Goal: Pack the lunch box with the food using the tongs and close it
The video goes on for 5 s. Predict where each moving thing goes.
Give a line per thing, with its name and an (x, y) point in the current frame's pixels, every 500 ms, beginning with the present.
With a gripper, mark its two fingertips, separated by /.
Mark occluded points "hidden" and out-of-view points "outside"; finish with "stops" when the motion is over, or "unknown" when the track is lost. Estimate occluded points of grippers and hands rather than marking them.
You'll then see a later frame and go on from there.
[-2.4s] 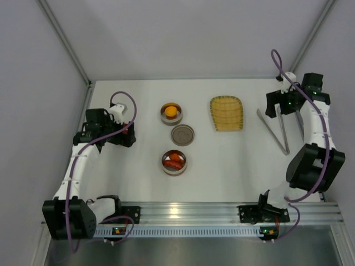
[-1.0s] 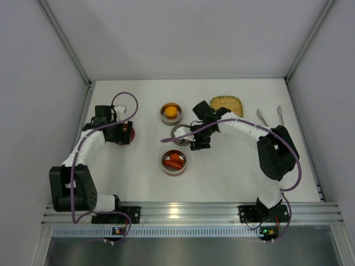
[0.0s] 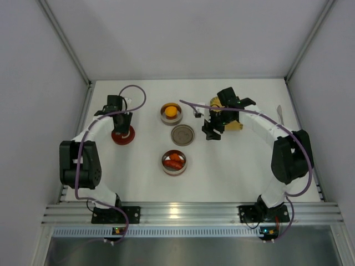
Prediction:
robot's left gripper: (116, 130)/(126, 132) (122, 130)/(129, 132) (124, 133)/(130, 134) (126, 132)/(130, 133) (129, 132)/(129, 132) (127, 130)/(129, 131) (125, 132)/(131, 134) (125, 131)/(130, 132) (126, 131)/(128, 131) (127, 129)/(127, 129) (129, 125)/(129, 125)

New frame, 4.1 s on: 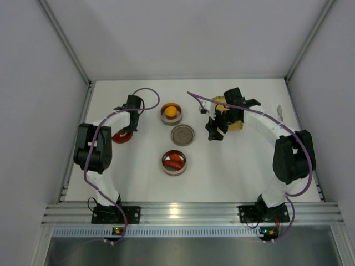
red round lid: (122, 133) (127, 134) (131, 134) (131, 134) (131, 134) (131, 134) (132, 134) (140, 131) (150, 130) (160, 150) (167, 158)
robot's left gripper: (127, 131)/(127, 131) (127, 127)/(127, 127) (125, 126)/(132, 127) (116, 129)/(126, 129) (122, 132)/(129, 131) (128, 134)/(132, 133) (130, 133)/(132, 133) (129, 119)/(130, 119) (148, 128)/(149, 128) (159, 151)/(159, 151) (167, 155)/(167, 156)
robot's right gripper: (209, 139)/(211, 127) (209, 139)/(211, 127) (205, 137)/(208, 126) (205, 137)/(208, 126) (205, 138)/(208, 126) (205, 138)/(208, 124) (206, 138)/(211, 123) (220, 132)/(227, 116) (237, 132)/(247, 117) (240, 136)/(252, 122) (242, 139)/(253, 126)

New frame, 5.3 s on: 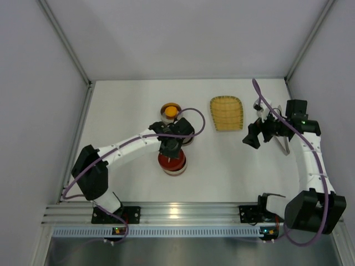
red round lid: (171, 159) (174, 160) (174, 161) (173, 162) (173, 162) (174, 162) (174, 163) (175, 175) (169, 182) (163, 182) (163, 180)
round container with sausage: (174, 163) (174, 163) (174, 163) (174, 163) (174, 163) (174, 163) (175, 164) (175, 176) (169, 183) (163, 183) (164, 182)
robot's left gripper: (170, 156)/(171, 156) (176, 157)/(176, 157) (174, 157)/(174, 157) (173, 159)/(173, 159) (173, 159)/(173, 159) (174, 159)/(174, 159) (173, 157)/(174, 157) (175, 175)/(175, 175) (168, 180)/(168, 180) (160, 179)/(155, 185) (164, 174)/(158, 183)
robot's right gripper: (243, 140)/(255, 128) (248, 140)/(260, 129) (251, 140)/(263, 129) (251, 140)/(262, 129) (251, 140)/(263, 130) (251, 141)/(263, 131) (251, 141)/(263, 131) stops

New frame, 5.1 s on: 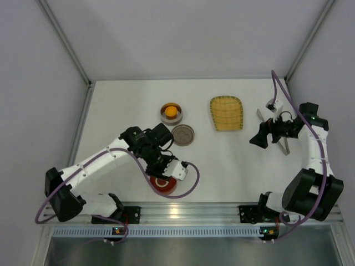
grey-brown round lid: (183, 135) (183, 135) (183, 135) (183, 135) (183, 135) (185, 137) (187, 129) (190, 119) (189, 114) (186, 117) (185, 119)
robot's left gripper: (166, 172)/(162, 180) (152, 124)/(156, 129) (138, 119)/(143, 121) (139, 121)/(143, 122) (139, 121)/(143, 123) (139, 120)/(143, 121) (139, 120)/(143, 122) (142, 119)/(147, 121) (165, 120)/(169, 126) (174, 115)/(176, 122) (182, 119)/(183, 126)
robot's right gripper: (250, 141)/(260, 131) (214, 144)/(218, 128) (192, 146)/(189, 133) (189, 146)/(186, 138) (187, 147)/(185, 142) (187, 148)/(186, 145) (185, 144)/(185, 140) (195, 117)/(196, 116) (191, 114)/(191, 112) (187, 122)/(187, 120) (185, 125)/(185, 123)

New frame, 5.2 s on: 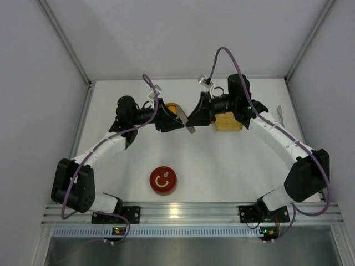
grey-brown round lid: (185, 119) (185, 117) (172, 110) (165, 98) (170, 103) (186, 115) (193, 116) (195, 113) (197, 111) stops
robot's left gripper: (183, 120)/(184, 125) (183, 120)/(184, 120) (168, 113)/(168, 113) (161, 98)/(161, 98) (164, 105)/(164, 105) (184, 116)/(184, 117) (190, 117)/(191, 117) (191, 117)/(191, 117) (190, 116)/(195, 118) (190, 114)/(195, 117) (187, 108)/(196, 114)
robot's right gripper: (185, 124)/(185, 122) (186, 124)/(187, 114) (212, 111)/(219, 102) (221, 117)/(229, 107) (222, 124)/(230, 115) (210, 114)/(222, 109) (196, 111)/(207, 108) (194, 110)/(195, 110) (198, 107)/(199, 107) (202, 102)/(202, 103) (202, 103)/(202, 104)

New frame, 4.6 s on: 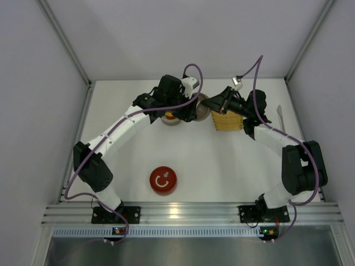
grey-brown round lid: (200, 108) (199, 109) (199, 111) (199, 110) (199, 110) (194, 107) (185, 108) (175, 109) (171, 111) (173, 112) (176, 119)
round container with orange food: (171, 114) (171, 114) (171, 114) (171, 114) (171, 114) (171, 114) (171, 114) (171, 114) (172, 114) (174, 115) (176, 122)
robot's left gripper: (188, 113)/(196, 117) (188, 107)/(196, 113) (190, 107)/(198, 113) (191, 110)/(198, 115) (196, 110)/(197, 111) (190, 106)/(190, 107) (171, 99)/(172, 99) (169, 107)/(169, 107) (170, 110)/(170, 110) (170, 110)/(171, 110) (175, 121)/(176, 121)
robot's right gripper: (202, 102)/(202, 102) (202, 103)/(202, 105) (202, 105)/(203, 106) (203, 105)/(203, 106) (203, 105)/(203, 106) (209, 94)/(214, 101) (233, 98)/(239, 107) (251, 100)/(259, 107) (249, 104)/(255, 111) stops

